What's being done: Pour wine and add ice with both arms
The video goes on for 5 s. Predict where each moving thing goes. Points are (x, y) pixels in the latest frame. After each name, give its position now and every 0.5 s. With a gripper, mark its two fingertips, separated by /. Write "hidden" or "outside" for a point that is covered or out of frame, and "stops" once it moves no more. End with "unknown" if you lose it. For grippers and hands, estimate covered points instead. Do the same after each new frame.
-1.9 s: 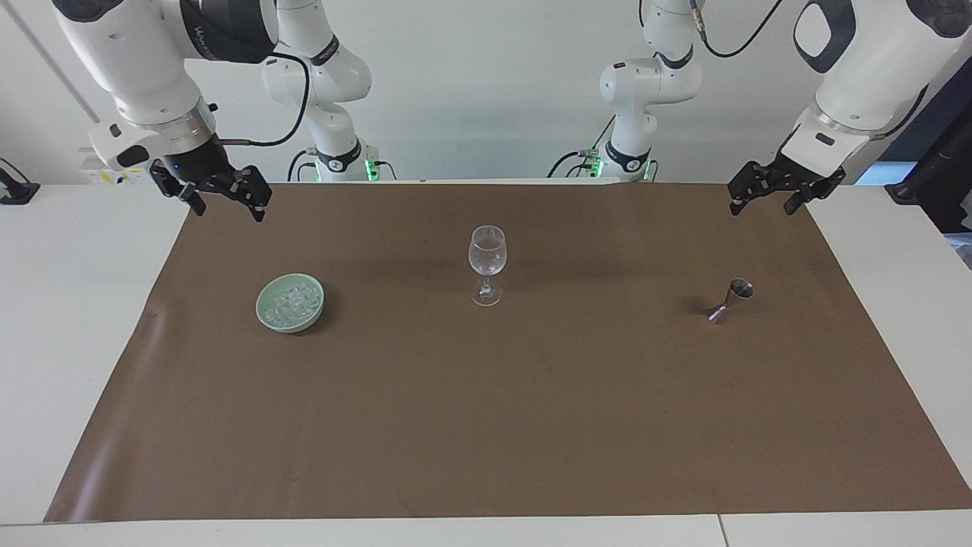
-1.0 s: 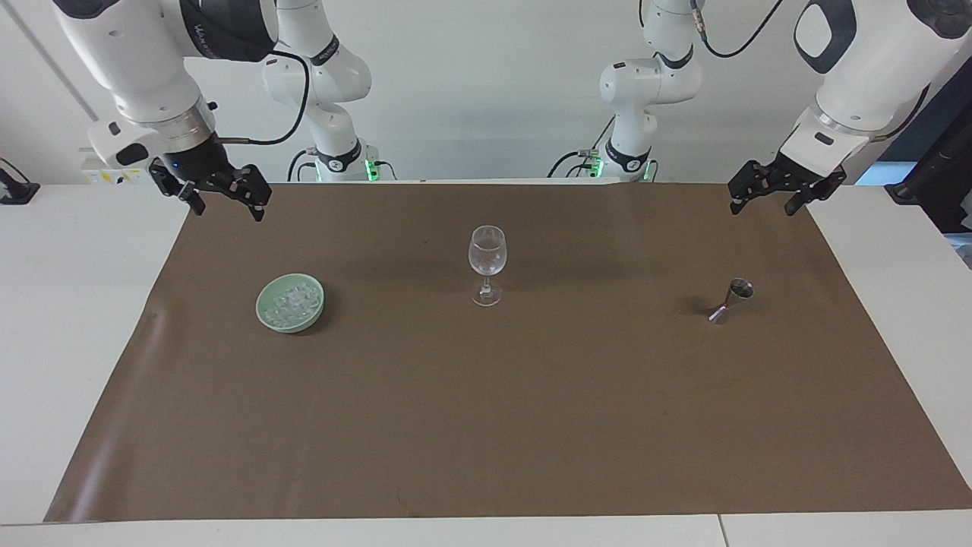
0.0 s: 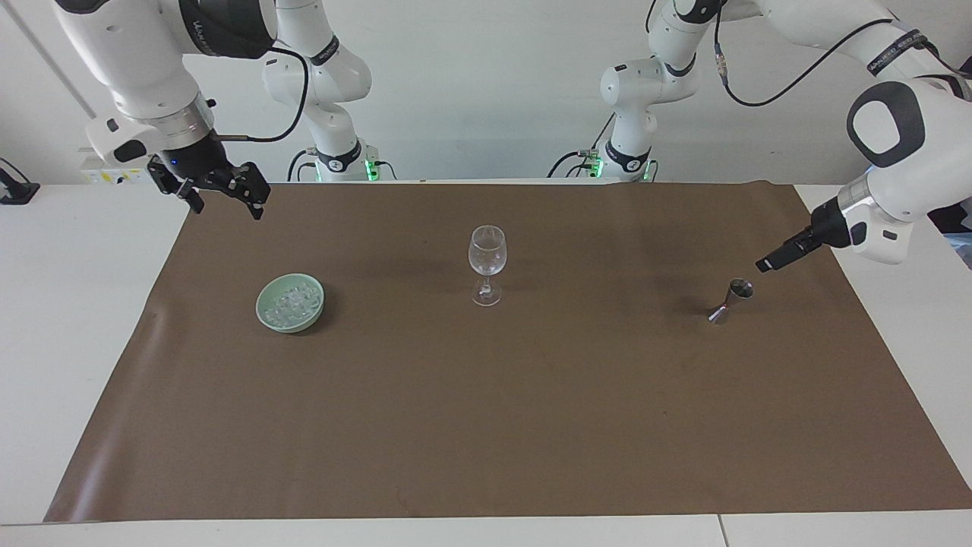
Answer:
robot's left gripper: (762, 267)/(790, 247) (773, 304)/(783, 272) (793, 341)/(788, 303) (780, 322)/(766, 286) (753, 311)/(733, 277) (741, 311)/(716, 279) (743, 313)/(713, 284) (743, 319)/(710, 291) (744, 319)/(711, 292) (732, 316)/(716, 303) (731, 308)/(723, 301)

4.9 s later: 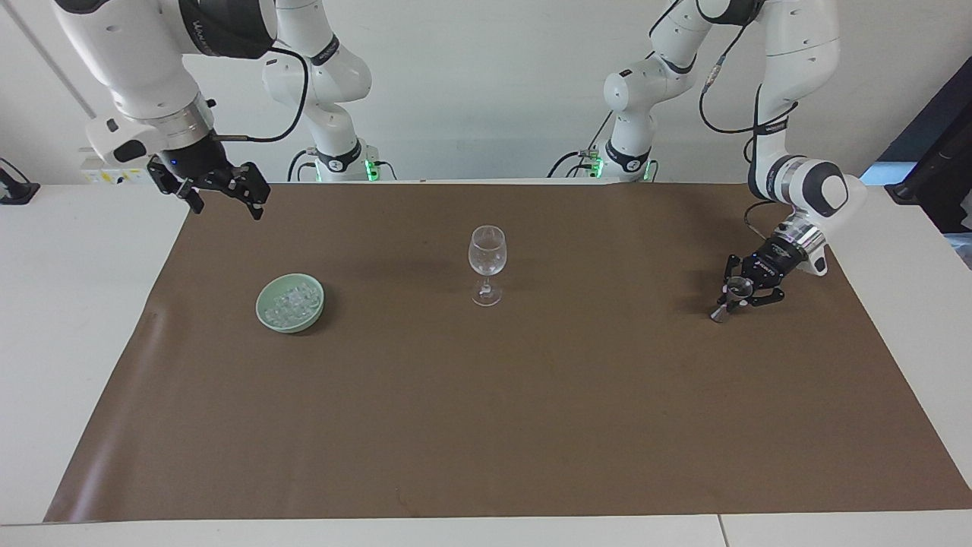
metal jigger: (731, 299) (719, 284) (687, 264) (636, 247) (589, 238) (549, 232) (533, 235) (528, 237) (528, 242) (526, 240) (523, 234)
robot's left gripper: (730, 310)/(722, 304) (730, 297)/(722, 290) (684, 275)/(677, 267) (636, 259)/(631, 250) (581, 252)/(577, 243) (551, 246)/(548, 237) (532, 247)/(531, 239) (527, 247)/(527, 239) (527, 252)/(527, 245) (527, 251)/(528, 245) (524, 243)/(526, 237)

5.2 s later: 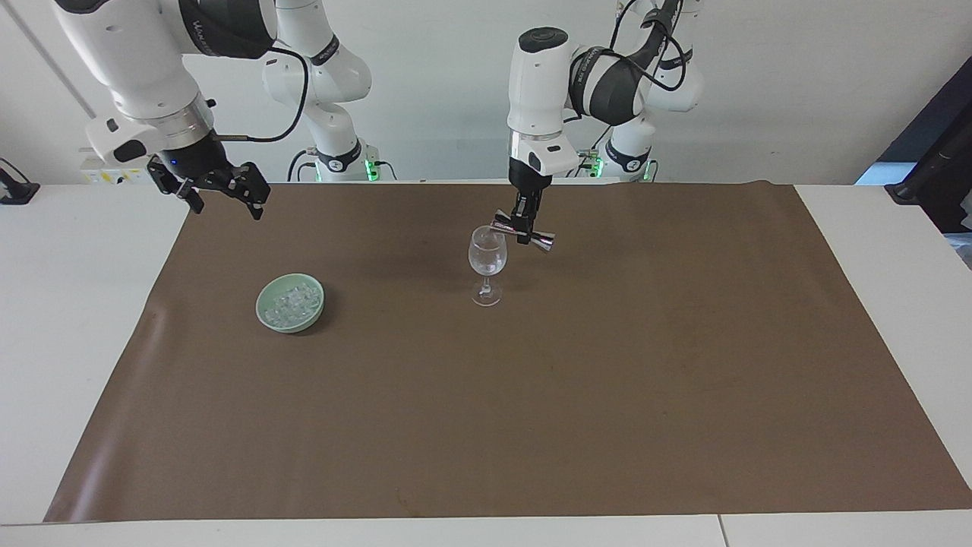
metal jigger: (522, 231) (524, 232) (520, 231) (518, 230) (540, 241) (581, 263) (663, 290) (704, 305) (723, 305) (710, 305) (709, 304)
robot's left gripper: (523, 242)/(526, 236) (526, 243)/(529, 238) (522, 241)/(526, 235) (519, 240)/(522, 235) (536, 249)/(537, 242) (582, 275)/(579, 267) (661, 303)/(655, 295) (707, 321)/(699, 313) (725, 320)/(715, 314) (712, 317)/(703, 312) (713, 317)/(700, 310)
robot's right gripper: (200, 209)/(256, 215) (200, 209)/(256, 215) (200, 209)/(256, 215) (201, 209)/(256, 215) (208, 202)/(263, 207) (243, 245)/(291, 247) (259, 280)/(303, 281) (266, 292)/(308, 292) (277, 295)/(309, 294) stops

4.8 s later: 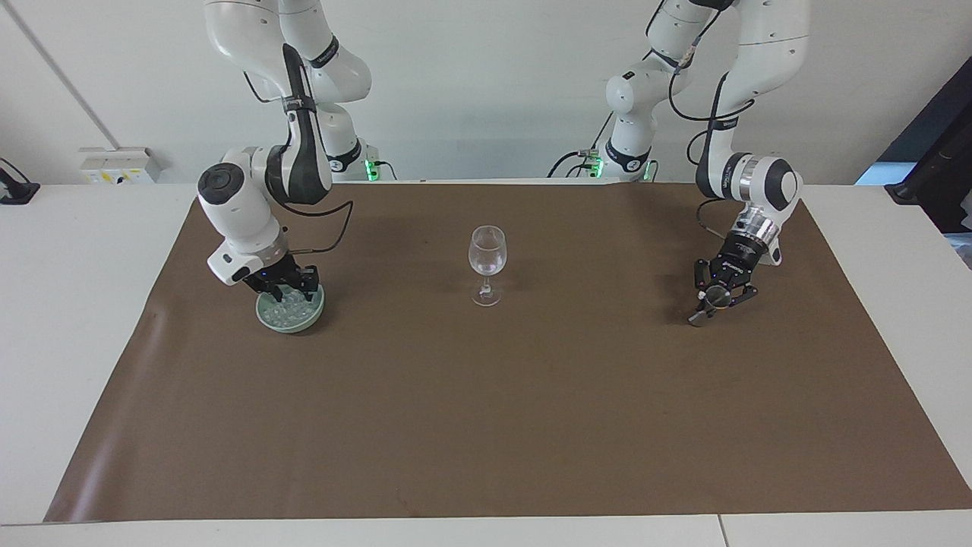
clear ice cube: (295, 301) (295, 301) (295, 301) (295, 301) (295, 301) (295, 301) (293, 299) (295, 285) (351, 244) (439, 212) (499, 229)
robot's left gripper: (711, 317)/(702, 312) (727, 318)/(694, 300) (720, 310)/(685, 286) (728, 303)/(696, 278) (762, 300)/(739, 275) (811, 285)/(801, 259) (769, 287)/(788, 264) (728, 252)/(767, 241) (732, 202)/(779, 200) stops
robot's right gripper: (280, 299)/(309, 298) (284, 300)/(306, 299) (282, 300)/(306, 300) (284, 301)/(305, 300) (286, 301)/(304, 300) (288, 301)/(301, 301) (289, 301)/(300, 301) (281, 290)/(293, 289) (344, 246)/(358, 246) (433, 212)/(447, 212) (494, 233)/(507, 234)

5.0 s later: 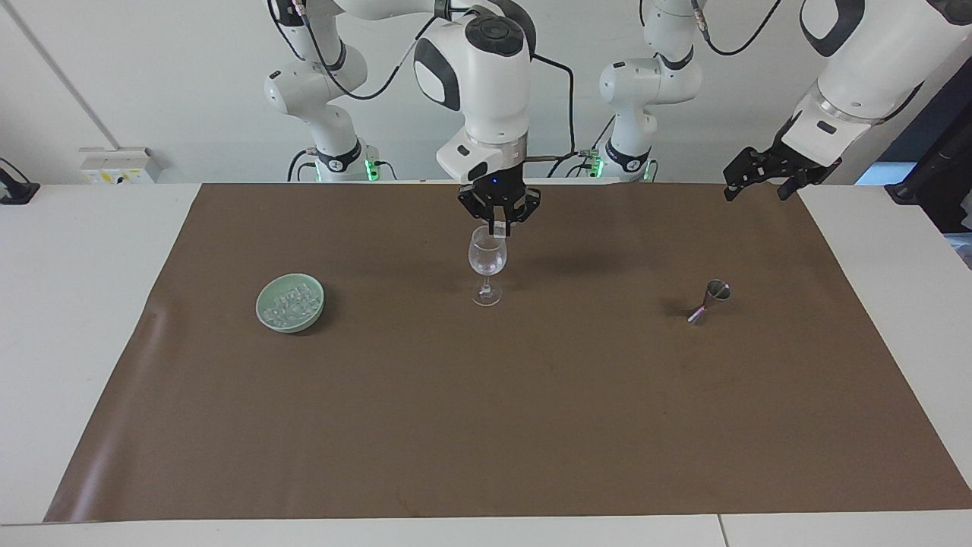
clear ice cube: (500, 229) (494, 229) (489, 234) (488, 260) stops
robot's right gripper: (493, 232)/(506, 233) (488, 233)/(500, 235) (483, 238)/(495, 239) (475, 236)/(499, 239) (471, 225)/(499, 228) (384, 235)/(434, 244) (239, 233)/(290, 243) (193, 224)/(248, 230) (160, 195)/(216, 199) (176, 195)/(233, 199) (177, 203)/(234, 207)

